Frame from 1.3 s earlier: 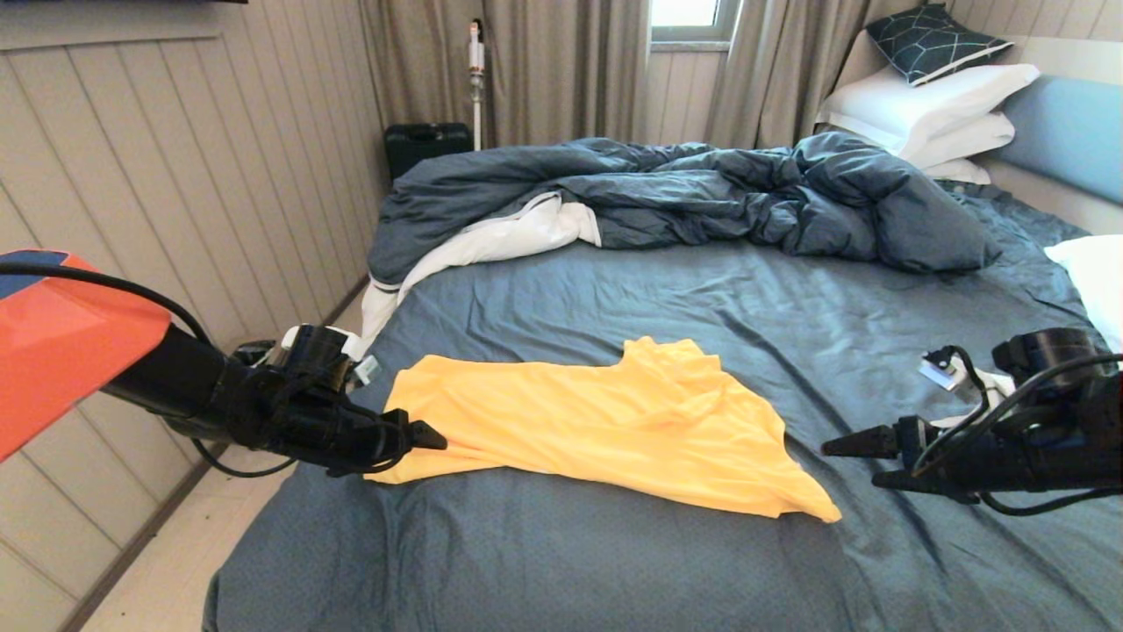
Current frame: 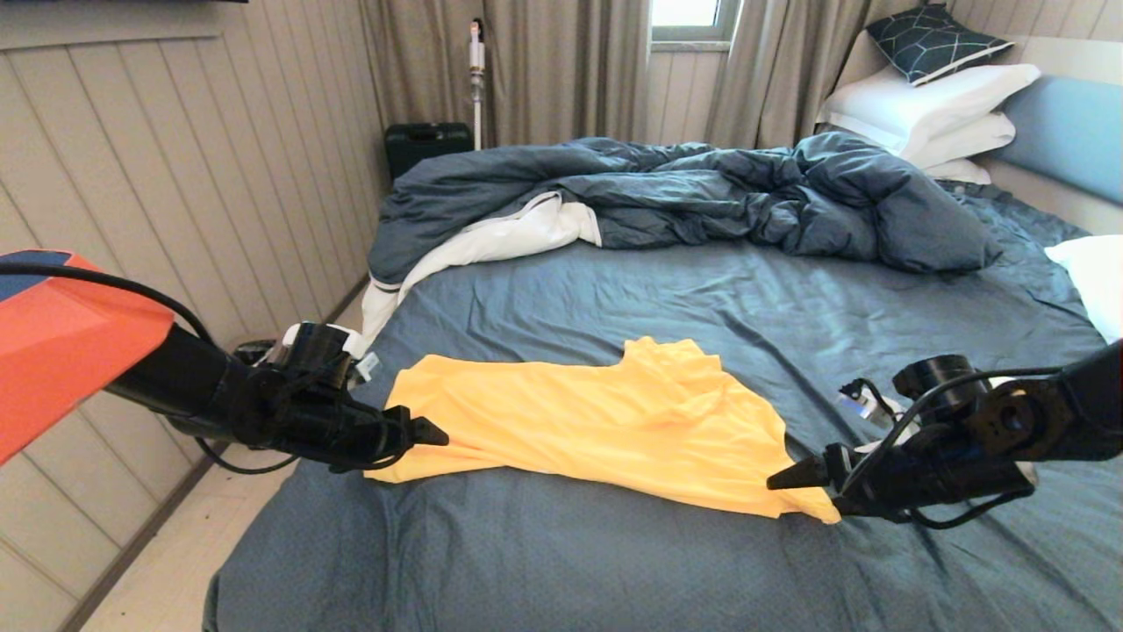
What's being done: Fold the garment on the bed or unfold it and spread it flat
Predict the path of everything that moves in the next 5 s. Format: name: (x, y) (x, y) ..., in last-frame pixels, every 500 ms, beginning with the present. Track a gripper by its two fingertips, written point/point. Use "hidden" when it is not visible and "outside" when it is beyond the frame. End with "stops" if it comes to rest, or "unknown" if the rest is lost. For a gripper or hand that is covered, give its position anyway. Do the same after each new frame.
yellow T-shirt: (612, 427) (612, 427) (614, 427) (614, 427) (614, 427) (617, 431) (621, 446) (619, 469) (617, 492) (613, 505) (611, 509)
robot's left gripper: (383, 463)/(446, 443) (387, 464)/(449, 443) (395, 464)/(446, 448) (416, 463)/(418, 462) (408, 456)/(410, 455) (394, 473)/(397, 472) (377, 486)/(379, 485) (357, 516)/(359, 516) (356, 573)/(359, 573) (353, 588)/(367, 589) (328, 583)/(381, 587)
robot's right gripper: (768, 488)/(819, 511) (785, 502)/(787, 503) (786, 499)/(788, 500) (786, 499)/(789, 500) (789, 493)/(791, 494) (802, 498)/(804, 500) (838, 497)/(841, 498) (857, 511)/(859, 513) (866, 535)/(868, 536) (871, 547)/(878, 550) (864, 529)/(910, 548)

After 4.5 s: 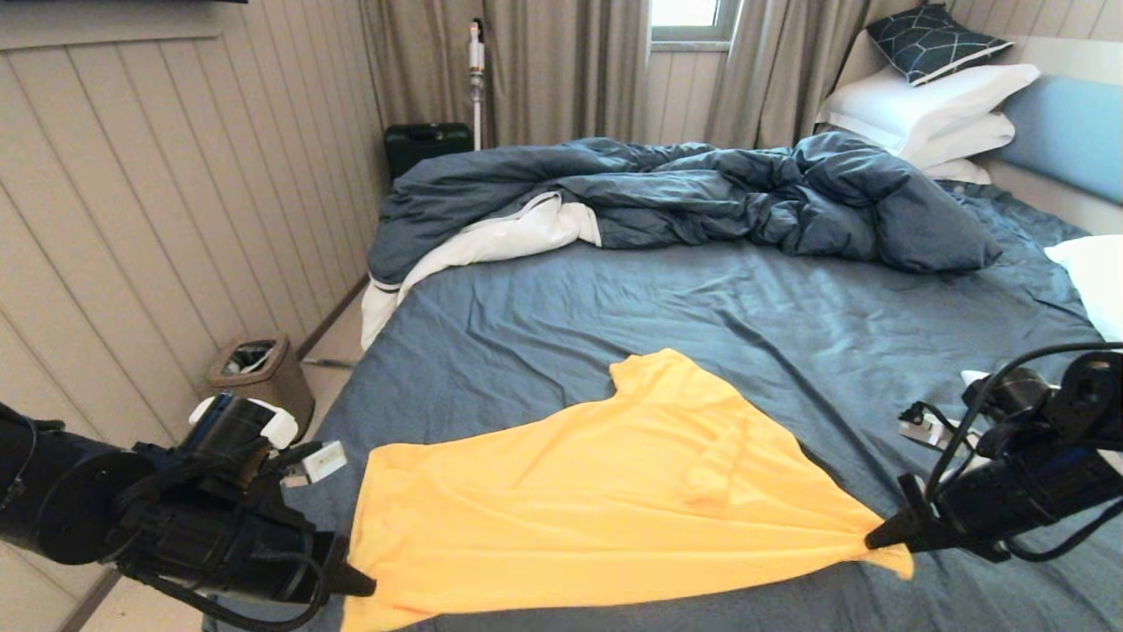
robot's left gripper: (351, 589)/(369, 590) (327, 580)/(381, 584) (316, 481)/(379, 475) (342, 441)/(364, 435) (326, 436)/(327, 435) (330, 460)/(331, 459) (338, 476)/(359, 464) (358, 479)/(400, 460) (382, 484)/(433, 465) (400, 486)/(420, 478) (406, 483)/(409, 482)
robot's right gripper: (869, 546)/(880, 551) (865, 525)/(912, 545) (858, 429)/(916, 456) (808, 390)/(834, 402) (807, 397)/(809, 398) (863, 425)/(866, 427) (872, 422)/(874, 423) (870, 416)/(873, 418) (869, 413)/(872, 414) (870, 408)/(872, 409) (855, 402)/(857, 403)

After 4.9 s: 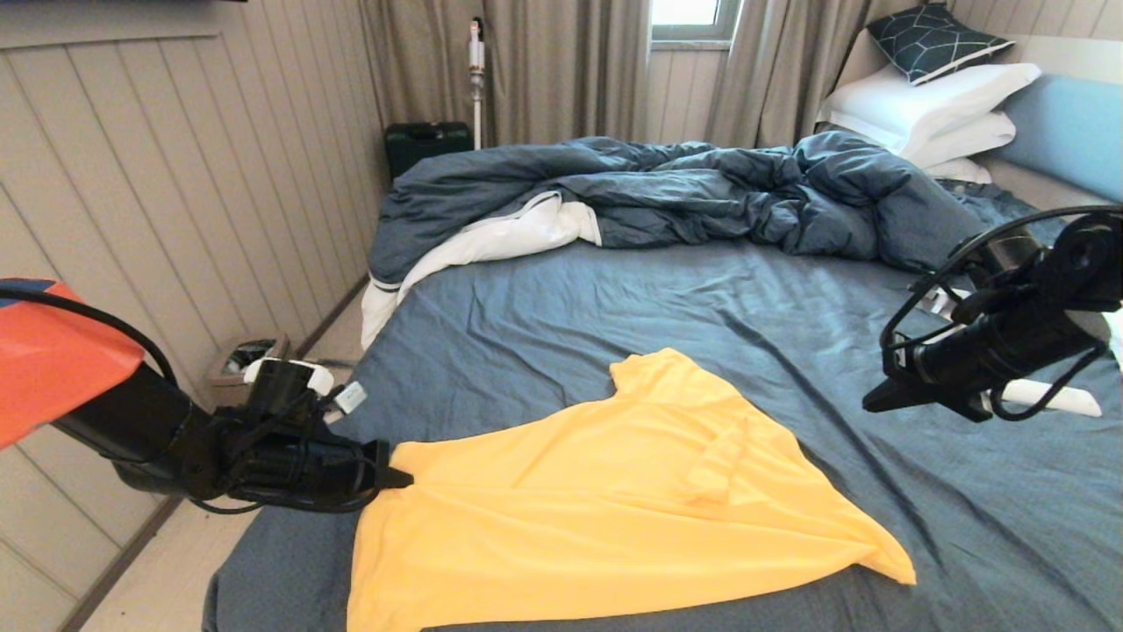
yellow T-shirt: (611, 509) (611, 509) (611, 509) (611, 509) (611, 509) (611, 509) (612, 507) (618, 513) (623, 522) (627, 530) (624, 518)
robot's left gripper: (407, 485)/(409, 485) (406, 483)/(409, 482) (409, 482)/(412, 481) (411, 482)/(414, 481) (414, 484)/(417, 483) (416, 486)/(418, 485) (416, 477)/(419, 477) (401, 486)/(404, 486) (391, 506)/(394, 505) (384, 519)/(387, 519) (393, 487)/(396, 486)
robot's right gripper: (863, 407)/(865, 408) (811, 395)/(837, 406) (751, 398)/(797, 410) (713, 397)/(765, 409) (699, 396)/(754, 409) (704, 399)/(733, 405) (720, 400)/(722, 400) (751, 401)/(752, 401) (780, 412)/(781, 412) (804, 427)/(805, 428) (813, 400)/(814, 400)

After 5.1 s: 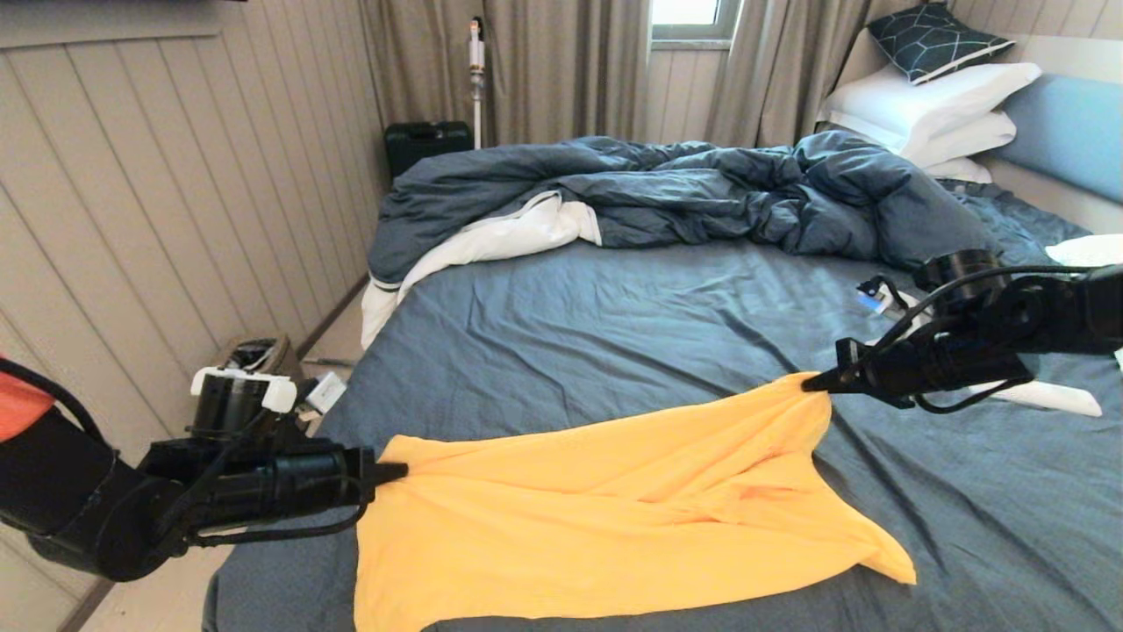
yellow T-shirt: (623, 513) (620, 499) (616, 493) (613, 489) (614, 499) stops
robot's left gripper: (399, 473)/(401, 473) (400, 454)/(402, 453) (391, 437)/(394, 436) (380, 459)/(383, 458) (382, 484)/(384, 484) (375, 504)/(399, 501) (352, 504)/(399, 500) (311, 491)/(370, 480) (308, 492)/(325, 488) (312, 489)/(313, 489) (312, 490)/(313, 489)
robot's right gripper: (805, 387)/(806, 388) (773, 364)/(774, 364) (767, 357)/(768, 358) (776, 378)/(777, 379) (779, 416)/(781, 416) (769, 430)/(791, 436) (767, 411)/(808, 422) (753, 401)/(800, 414) (742, 405)/(791, 419) (721, 402)/(770, 415) (717, 411)/(751, 420)

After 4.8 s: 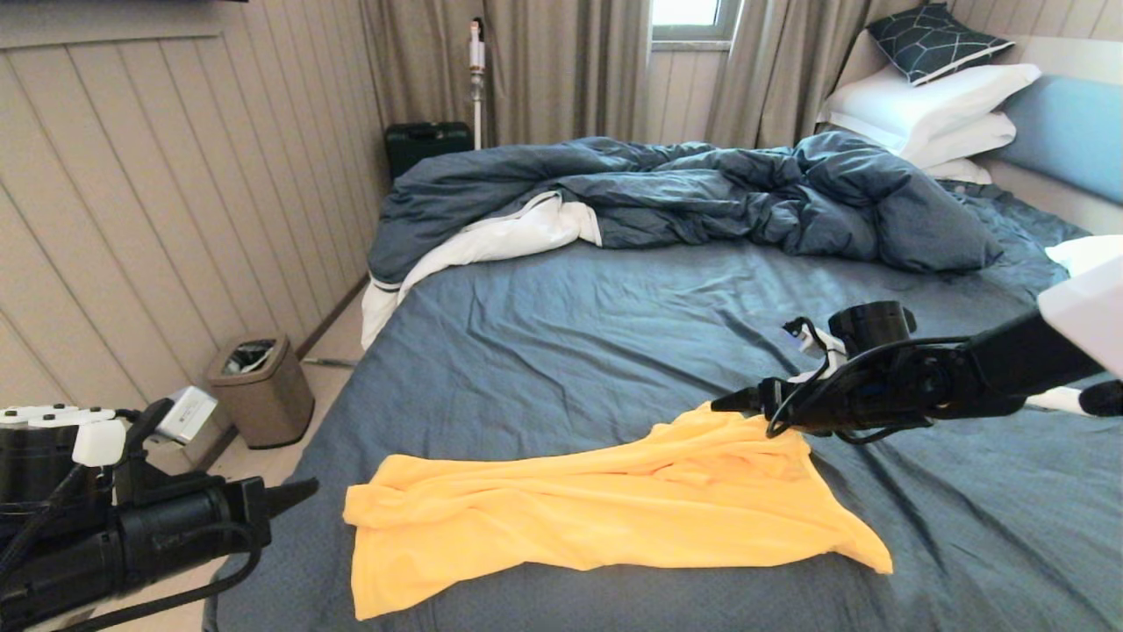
robot's left gripper: (312, 489)/(313, 488) (312, 492)/(313, 492) (310, 496)/(311, 495) (305, 499)/(306, 499) (308, 504)/(309, 504) (307, 501)/(308, 501) (270, 519)/(272, 518) (193, 560)/(195, 560) (176, 588)/(178, 587) stops
robot's right gripper: (713, 407)/(761, 420) (725, 414)/(741, 418) (745, 423)/(747, 424) (766, 456)/(768, 456) (769, 470)/(787, 471) (758, 402)/(797, 408) (739, 405)/(788, 415) (741, 427)/(797, 438) (735, 462)/(795, 467) (730, 472)/(790, 477) (723, 486)/(784, 489)

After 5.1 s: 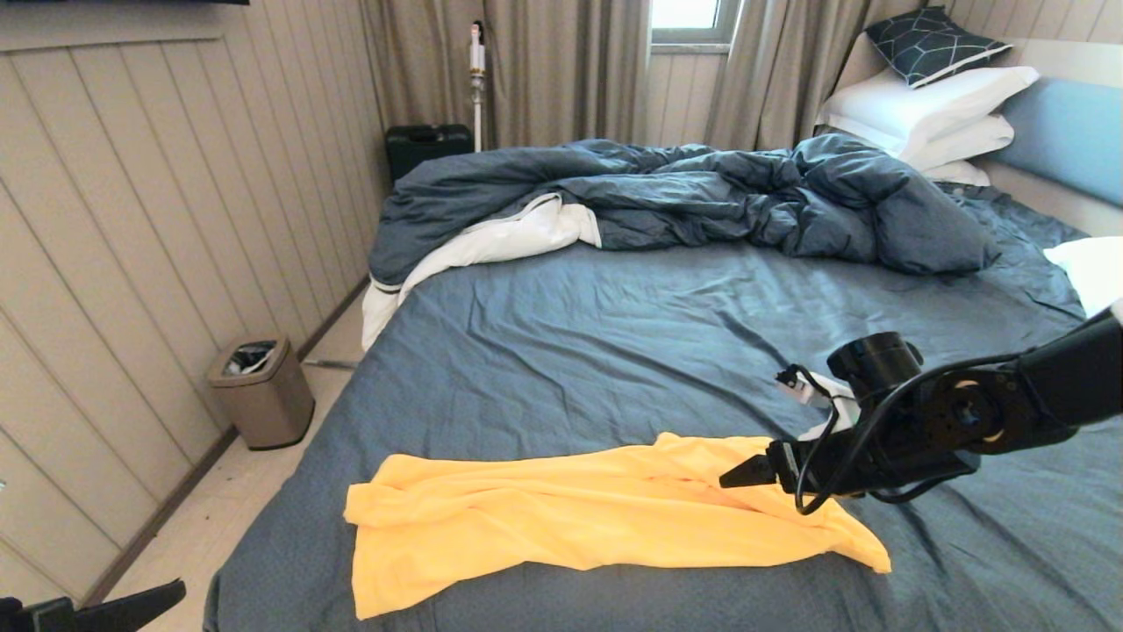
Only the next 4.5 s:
robot's right gripper: (722, 486)/(784, 489) (728, 487)/(759, 488) (743, 489)/(745, 489) (780, 521)/(782, 521) (781, 523)/(798, 519) (776, 490)/(822, 482) (762, 474)/(819, 469) (745, 493)/(806, 489) (723, 473)/(767, 474) (741, 469)/(743, 469)

